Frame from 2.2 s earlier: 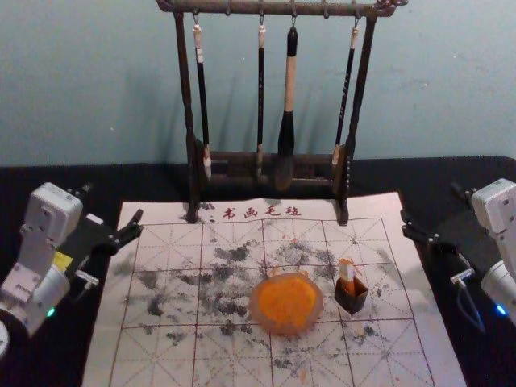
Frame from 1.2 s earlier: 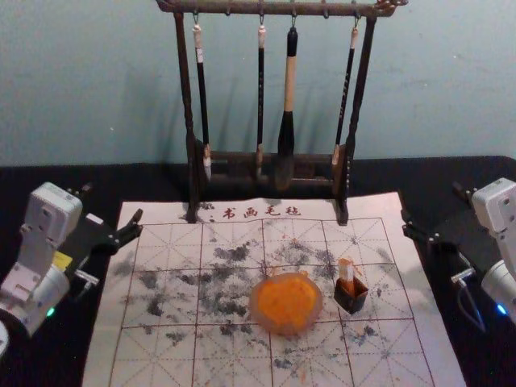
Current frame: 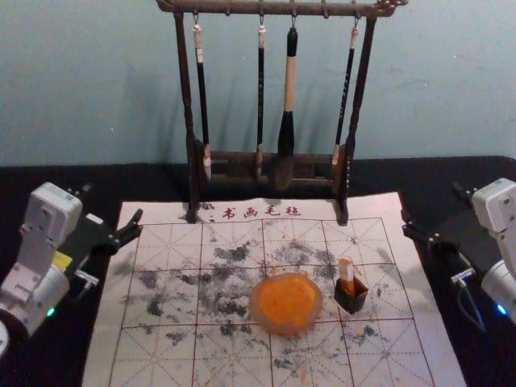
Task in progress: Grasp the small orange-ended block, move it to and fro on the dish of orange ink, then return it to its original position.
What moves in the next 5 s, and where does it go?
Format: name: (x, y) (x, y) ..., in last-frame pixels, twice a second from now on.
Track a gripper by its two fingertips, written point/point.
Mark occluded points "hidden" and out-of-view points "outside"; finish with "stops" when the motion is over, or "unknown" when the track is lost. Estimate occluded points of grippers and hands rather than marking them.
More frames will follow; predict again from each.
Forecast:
robot's right gripper: (406, 210)/(453, 185) (408, 209)/(454, 184) (376, 237)/(417, 207) (347, 262)/(383, 232) (336, 275)/(369, 245) (329, 277)/(362, 248) (328, 278)/(361, 248) (331, 274)/(357, 250) (340, 267)/(351, 257) (345, 264)/(349, 261) (345, 264)/(349, 261)

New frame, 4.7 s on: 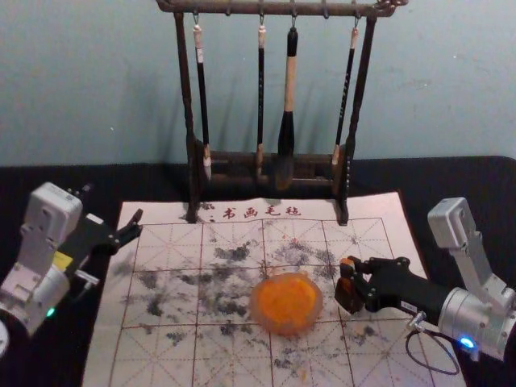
small orange-ended block: (347, 280) (350, 278) (353, 265) (346, 242) (313, 258) (287, 281) (274, 291) (270, 289) (271, 285) (282, 281) (289, 282)
robot's right gripper: (345, 264)/(349, 261) (346, 262)/(350, 259) (355, 246)/(359, 243) (355, 221)/(359, 217) (311, 242)/(315, 238) (286, 268)/(289, 264) (270, 278)/(273, 273) (266, 275)/(269, 270) (267, 271)/(270, 266) (279, 265)/(282, 260) (288, 264)/(291, 260)

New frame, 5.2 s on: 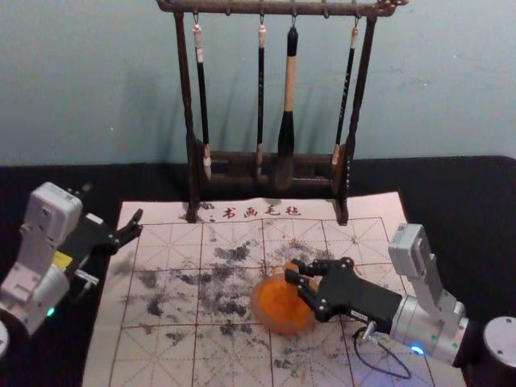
small orange-ended block: (291, 284) (287, 293) (288, 286) (289, 279) (292, 274) (301, 283) (291, 289) (279, 288) (275, 280) (290, 269) (297, 278)
robot's right gripper: (289, 269)/(292, 264) (285, 280)/(288, 276) (273, 277)/(276, 272) (276, 262)/(279, 258) (290, 257)/(293, 252) (300, 268)/(303, 264) (289, 276)/(292, 271) (271, 280)/(274, 275) (271, 263)/(274, 259) (288, 252)/(291, 248) (296, 263)/(299, 259)

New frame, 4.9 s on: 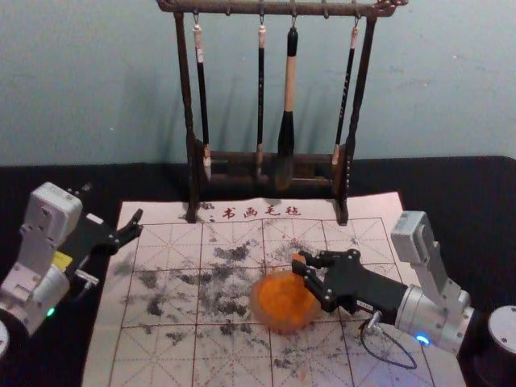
small orange-ended block: (298, 276) (289, 289) (276, 291) (281, 278) (290, 273) (293, 284) (302, 256) (341, 249) (356, 266) (358, 268) (356, 273)
robot's right gripper: (296, 260)/(299, 256) (287, 275)/(290, 270) (272, 277)/(275, 272) (272, 262)/(275, 257) (287, 257)/(290, 252) (291, 270)/(294, 265) (300, 243)/(303, 238) (343, 236)/(347, 232) (358, 251)/(362, 247) (361, 256)/(365, 252) (357, 261)/(361, 257)

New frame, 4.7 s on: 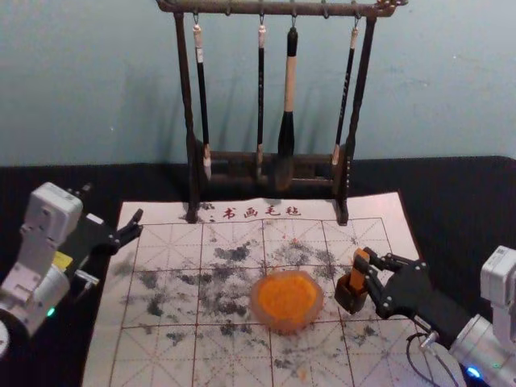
small orange-ended block: (359, 269) (354, 276) (353, 279) (352, 282) (352, 281) stops
robot's right gripper: (360, 256)/(364, 252) (355, 264)/(359, 260) (353, 270)/(357, 266) (354, 272)/(357, 268) (353, 272)/(358, 267) (343, 277)/(363, 259) (337, 285)/(371, 253) (343, 259)/(381, 227) (391, 211)/(438, 188) (401, 237)/(447, 220) (400, 237)/(446, 220)

